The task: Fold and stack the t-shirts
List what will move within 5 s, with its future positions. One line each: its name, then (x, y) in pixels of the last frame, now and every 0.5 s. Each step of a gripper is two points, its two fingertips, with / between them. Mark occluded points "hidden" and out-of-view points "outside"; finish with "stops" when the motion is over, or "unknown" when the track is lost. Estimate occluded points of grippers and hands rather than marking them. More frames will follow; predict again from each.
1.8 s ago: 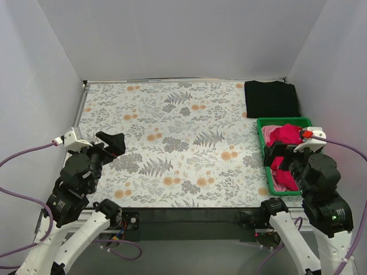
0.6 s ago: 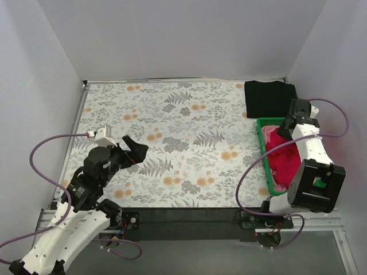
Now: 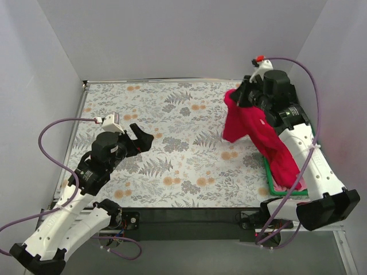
red t-shirt: (266, 137) (207, 127) (176, 128) (184, 139) (182, 137) (183, 133) (179, 129) (178, 135) (177, 137) (178, 138) (180, 139)
robot's left gripper: (142, 144)/(149, 130) (138, 142)/(144, 128) (143, 146)/(150, 132) (147, 160)/(156, 146) (145, 158)/(151, 143) (148, 140)/(148, 140) (136, 106)/(136, 106) (139, 120)/(149, 111) (127, 147)/(131, 137) (130, 156)/(134, 147) (135, 150)/(136, 148)
robot's right gripper: (232, 94)/(232, 94) (185, 60)/(185, 60) (234, 118)/(241, 120) (219, 154)/(227, 154) (203, 160)/(213, 157) (212, 152)/(212, 152) (238, 116)/(238, 116) (234, 128)/(234, 128) (230, 136)/(230, 136) (229, 138)/(229, 138) (229, 141)/(229, 141)

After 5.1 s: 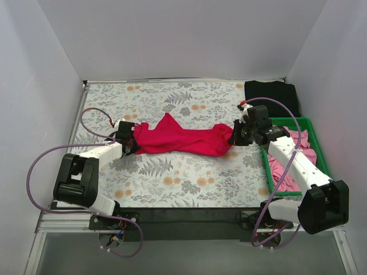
red t-shirt: (180, 139) (182, 142) (184, 146) (185, 147) (185, 147) (181, 135) (183, 124) (189, 117) (192, 130) (189, 155) (189, 150)
robot's left gripper: (136, 148)/(136, 148) (124, 132)/(124, 132) (119, 140)/(119, 140) (119, 140)/(119, 140) (120, 140)/(120, 140) (119, 135)/(119, 135) (110, 63)/(110, 63) (54, 44)/(54, 44) (62, 47)/(62, 47) (120, 82)/(120, 82) (124, 101)/(124, 101)
robot's right gripper: (229, 141)/(229, 141) (234, 162)/(236, 163) (238, 172)/(248, 174) (242, 175)/(250, 176) (242, 178)/(249, 179) (243, 172)/(243, 172) (262, 72)/(262, 72) (320, 64)/(320, 64) (348, 43)/(348, 43) (264, 64)/(264, 64) (248, 95)/(248, 95)

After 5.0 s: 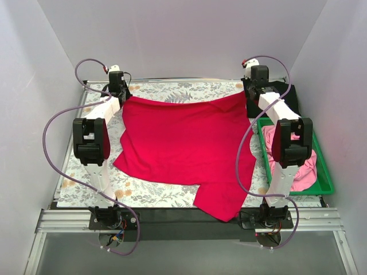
robot's left gripper: (128, 93)/(128, 93) (129, 106)/(134, 97) (122, 140)/(122, 139) (121, 159)/(121, 159) (107, 170)/(107, 170) (117, 118)/(118, 113) (128, 105)/(129, 99) (131, 103)/(132, 98) (132, 99)/(134, 95) stops
robot's right gripper: (250, 90)/(250, 90) (252, 89)/(252, 89) (250, 98)/(250, 98) (250, 101)/(250, 101) (250, 101)/(250, 101) (245, 97)/(245, 97) (243, 99)/(243, 99) (242, 100)/(242, 100) stops

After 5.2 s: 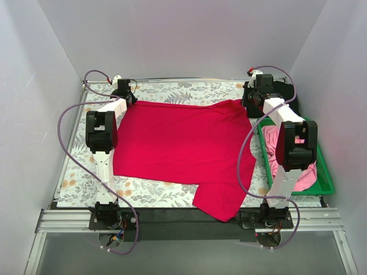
red t-shirt: (187, 150) (187, 150) (187, 150) (186, 152) (186, 154) (186, 155) (186, 156) (186, 157) (186, 157) (186, 157) (182, 157)
robot's left gripper: (132, 100)/(133, 98) (132, 98)/(132, 97) (131, 98)/(131, 98) (130, 97)/(130, 97) (127, 95)/(127, 95) (126, 102)/(126, 102) (125, 113)/(125, 113) (123, 123)/(123, 123) (121, 120)/(121, 120) (121, 124)/(124, 118) (134, 117)/(137, 110)
robot's right gripper: (242, 102)/(242, 102) (242, 102)/(242, 102) (247, 101)/(247, 101) (251, 101)/(251, 101) (251, 113)/(251, 113) (250, 121)/(250, 121) (248, 134)/(248, 134) (248, 145)/(248, 145) (246, 140)/(246, 140) (245, 141)/(251, 143) (241, 127)/(245, 128)

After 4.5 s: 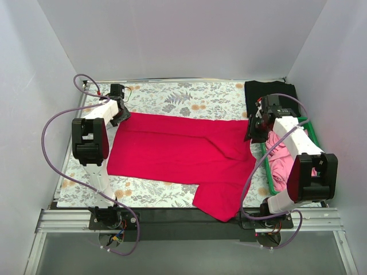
red t-shirt: (186, 157) (182, 157) (178, 157) stops
robot's left gripper: (121, 124)/(124, 118) (134, 117)/(138, 110) (123, 126)/(125, 120) (116, 128)/(118, 123) (116, 128)/(118, 122) (116, 128)/(118, 123) (116, 128)/(117, 123) (119, 127)/(123, 115) (132, 147)/(139, 135) (136, 154)/(143, 143) (136, 154)/(143, 143)
robot's right gripper: (245, 140)/(251, 141) (241, 127)/(245, 128) (239, 123)/(243, 124) (233, 116)/(236, 117) (235, 116)/(238, 117) (234, 119)/(234, 119) (240, 119)/(240, 119) (233, 112)/(239, 112) (205, 140)/(212, 136) (209, 141)/(214, 137) (218, 129)/(223, 125)

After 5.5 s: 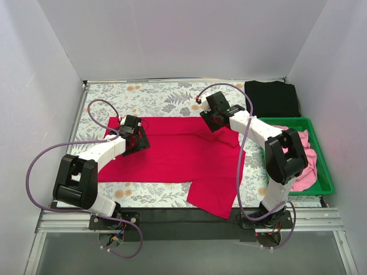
robot's left gripper: (137, 155)/(144, 144) (137, 154)/(144, 144) (137, 155)/(144, 144) (136, 155)/(144, 144) (136, 155)/(144, 144) (135, 152)/(143, 141) (137, 145)/(144, 134) (137, 146)/(144, 135) stops
robot's right gripper: (211, 127)/(216, 124) (205, 136)/(207, 134) (207, 139)/(208, 137) (208, 138)/(208, 138) (204, 143)/(204, 143) (196, 148)/(200, 147) (202, 143)/(205, 141) (199, 148)/(203, 147) (201, 151)/(204, 150) (201, 150)/(201, 150) (196, 150)/(197, 149)

